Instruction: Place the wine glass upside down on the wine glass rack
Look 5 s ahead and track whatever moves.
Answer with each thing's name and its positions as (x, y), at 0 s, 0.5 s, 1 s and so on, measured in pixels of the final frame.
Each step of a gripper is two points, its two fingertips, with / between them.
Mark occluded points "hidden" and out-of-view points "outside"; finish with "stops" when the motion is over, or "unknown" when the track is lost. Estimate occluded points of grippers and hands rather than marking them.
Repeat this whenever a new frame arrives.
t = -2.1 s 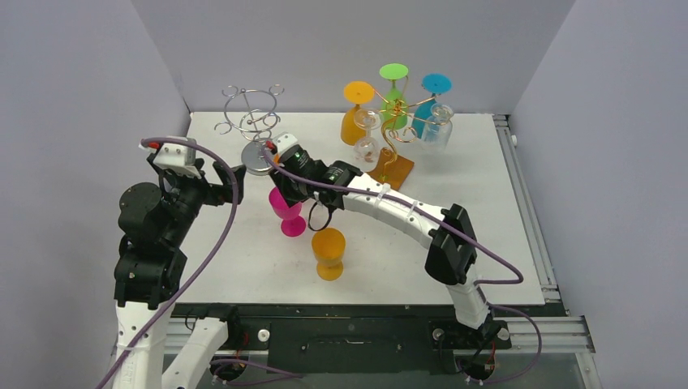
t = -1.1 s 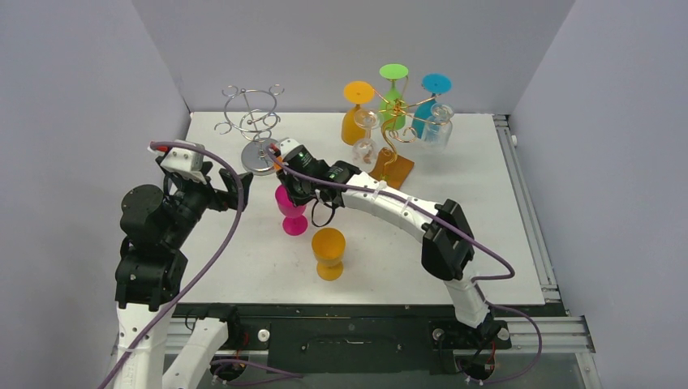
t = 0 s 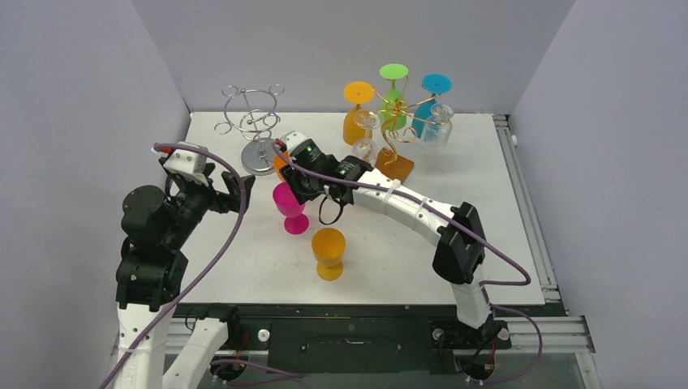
pink wine glass: (291, 207) (288, 215) (314, 170) (307, 183) (306, 195) (298, 200) (290, 205) (282, 210) (281, 212) (296, 207) (361, 190)
robot's left gripper: (215, 164)/(253, 174) (215, 164)/(253, 175) (229, 170)/(264, 185) (255, 179)/(281, 199) (271, 187)/(273, 189) (265, 179)/(267, 180) (262, 184)/(263, 185) (264, 187)/(265, 188) (263, 184)/(264, 186) (260, 184)/(264, 190) (247, 163)/(273, 203)
robot's right gripper: (295, 195)/(307, 186) (299, 199)/(301, 198) (331, 159)/(334, 158) (328, 168)/(330, 166) (325, 176)/(327, 174) (329, 214)/(350, 187) (335, 233)/(353, 203) (289, 238)/(302, 207) (278, 243)/(288, 212) (279, 253)/(280, 226) (367, 196)/(384, 179)

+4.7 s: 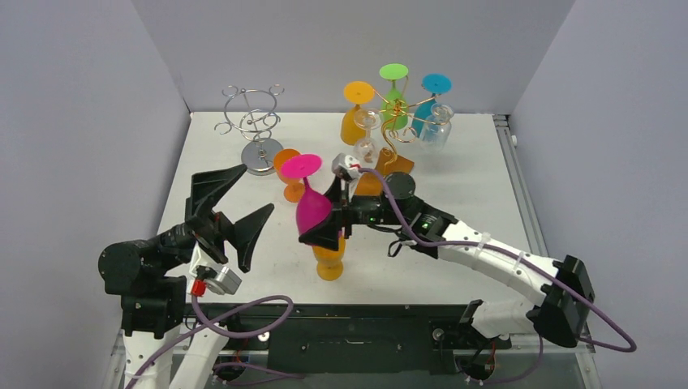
pink wine glass: (311, 202) (387, 184) (412, 171) (410, 159) (405, 155) (402, 158) (401, 161) (403, 163) (407, 165) (420, 166) (442, 164)
gold wire rack with wooden base: (393, 138) (393, 138) (393, 138) (393, 138) (394, 139) (394, 139) (394, 139) (394, 139) (396, 140) (403, 144) (425, 150)
amber wine glass: (356, 114) (356, 114) (356, 114) (357, 114) (357, 114) (357, 114) (357, 114) (358, 114) (361, 115) (376, 117) (410, 128)
green wine glass: (393, 98) (393, 98) (393, 98) (393, 98) (394, 99) (394, 99) (394, 99) (394, 99) (397, 99) (409, 101) (444, 111)
blue wine glass: (429, 106) (429, 106) (429, 106) (429, 106) (430, 107) (431, 107) (431, 107) (431, 107) (434, 109) (445, 114) (473, 137)
clear wine glass: (367, 141) (367, 141) (366, 141) (366, 142) (366, 141) (366, 141) (365, 142) (365, 142) (369, 143) (384, 148) (410, 161)
clear wine glass: (436, 126) (437, 126) (437, 126) (437, 126) (440, 128) (439, 128) (439, 128) (439, 128) (443, 130) (457, 141) (481, 165)
robot's left gripper: (247, 166)/(274, 203) (246, 161)/(273, 201) (244, 159)/(273, 198) (242, 158)/(272, 197) (242, 158)/(272, 197) (242, 158)/(272, 197) (241, 158)/(271, 196) (241, 157)/(271, 196) (241, 156)/(271, 194) (241, 150)/(272, 185) (242, 151)/(273, 184)
robot's right gripper: (299, 236)/(304, 212) (382, 198)/(402, 186) (404, 185)/(427, 179) (397, 168)/(419, 161) (385, 175)/(407, 165) (384, 176)/(406, 166) (384, 180)/(406, 168) (390, 181)/(413, 171) (382, 186)/(407, 177) (381, 210)/(405, 204) (383, 205)/(408, 198)

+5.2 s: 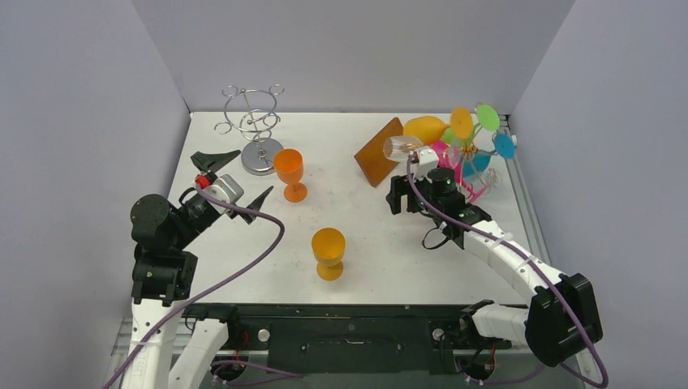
pink wine glass: (453, 170) (449, 198) (446, 216) stops
amber wine glass: (435, 128) (457, 155) (469, 172) stops
green wine glass: (469, 127) (468, 147) (467, 161) (466, 164) (466, 164) (466, 164) (466, 164) (466, 164) (466, 164) (466, 161) (464, 158)
clear wine glass: (412, 149) (442, 175) (462, 192) (469, 195) stops
robot's right gripper: (387, 197)/(413, 189) (384, 198)/(409, 187) (384, 201)/(409, 190) (411, 183)/(435, 182) (477, 196)/(489, 205) (489, 204)/(494, 217) (497, 182)/(498, 197) (499, 176)/(498, 188) (494, 173)/(494, 185) (493, 177)/(493, 183) (489, 175)/(488, 181)

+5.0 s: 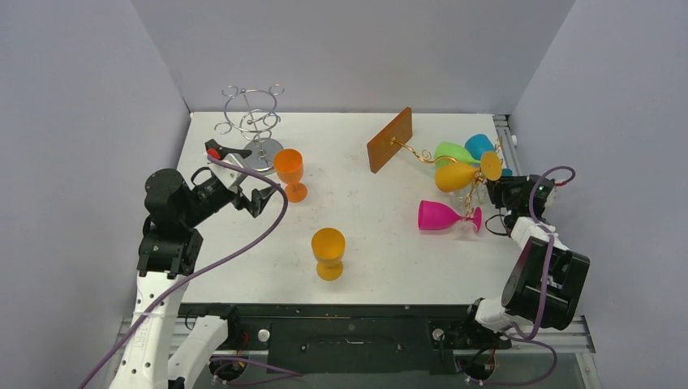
pink wine glass: (446, 216) (445, 217) (444, 216) (445, 215) (446, 213) (450, 211) (469, 207) (452, 220) (443, 229) stops
amber wine glass: (467, 173) (464, 175) (464, 174) (465, 172) (466, 171) (466, 162) (451, 136) (459, 171) (464, 187) stops
green wine glass: (463, 158) (462, 162) (462, 163) (463, 163) (465, 160) (467, 157) (473, 143) (458, 141) (451, 142) stops
blue wine glass: (488, 157) (485, 158) (483, 157) (482, 156) (482, 153) (490, 153) (495, 148) (494, 169) (490, 181) stops
clear wine glass: (470, 197) (467, 198) (466, 198) (466, 197) (466, 195) (467, 192) (457, 197) (461, 206) stops
robot's left gripper: (252, 152)/(279, 183) (253, 151)/(280, 181) (254, 149)/(281, 179) (255, 149)/(281, 179) (254, 147)/(281, 176) (254, 148)/(281, 178) (253, 149)/(280, 180) (252, 150)/(279, 182) (255, 151)/(282, 184) (279, 125)/(304, 146) (228, 94)/(260, 99)
robot's right gripper: (488, 176)/(488, 182) (484, 180)/(485, 190) (482, 184)/(482, 191) (485, 175)/(485, 185) (482, 174)/(482, 181) (483, 174)/(485, 179) (481, 141)/(484, 146) (468, 82)/(470, 83) (452, 122)/(455, 123) (453, 115)/(474, 123) (381, 128)/(404, 130)

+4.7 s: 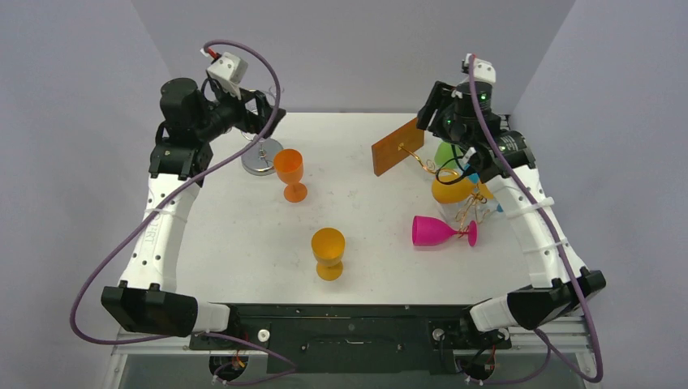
robot's left gripper: (255, 95)/(285, 111) (223, 99)/(252, 101) (295, 107)/(321, 124) (365, 131)/(386, 146) (372, 124)/(394, 139) (373, 131)/(394, 144) (374, 136)/(392, 147) (372, 139)/(386, 147) (374, 143)/(386, 150) (374, 148)/(382, 153) (374, 154)/(377, 155)
robot's right gripper: (420, 114)/(442, 119) (359, 140)/(382, 139) (423, 163)/(453, 174) (477, 192)/(501, 208) (472, 219)/(491, 236) (475, 212)/(482, 229) (487, 196)/(488, 212) (486, 190)/(485, 202) (486, 189)/(484, 198) (482, 186)/(480, 195) (482, 185)/(481, 189)

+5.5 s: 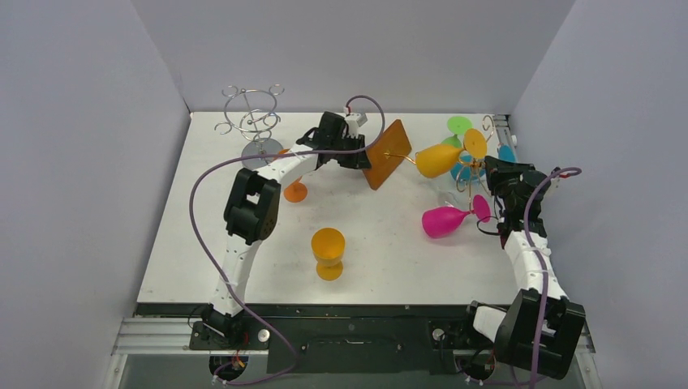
pink wine glass: (453, 218) (448, 245) (450, 252) (469, 248) (475, 235) (467, 218) (465, 214) (463, 211) (462, 208) (457, 201) (450, 185)
gold wire rack with wooden base: (430, 163) (440, 192) (440, 201) (443, 189) (442, 180) (436, 171) (433, 169) (431, 168) (428, 166) (425, 161) (417, 155)
amber wine glass: (448, 156) (458, 208) (450, 208) (455, 183) (451, 169) (436, 152) (433, 150) (429, 147) (426, 144) (418, 138) (406, 128)
blue wine glass: (480, 164) (487, 190) (495, 205) (502, 201) (501, 182) (490, 165) (485, 165) (481, 164) (478, 162) (473, 156) (465, 142)
clear wine glass: (454, 197) (463, 222) (462, 226) (455, 224) (455, 223) (455, 222) (454, 221) stops
robot's left gripper: (368, 168)/(372, 169) (383, 180)/(387, 182) (383, 185)/(387, 186) (383, 186)/(386, 186) (382, 187)/(385, 186) (377, 190)/(380, 188) (377, 191)/(380, 188) (376, 192)/(379, 189) (375, 192)/(378, 190) (374, 193)/(377, 191) (362, 201)/(377, 188)
robot's right gripper: (486, 156)/(486, 160) (462, 115)/(463, 118) (461, 127)/(464, 136) (501, 104)/(510, 126) (502, 88)/(518, 109) (494, 140)/(507, 151) (466, 150)/(477, 155) (489, 145)/(506, 152) (464, 146)/(474, 149) (461, 142)/(465, 143) (448, 125)/(452, 126)

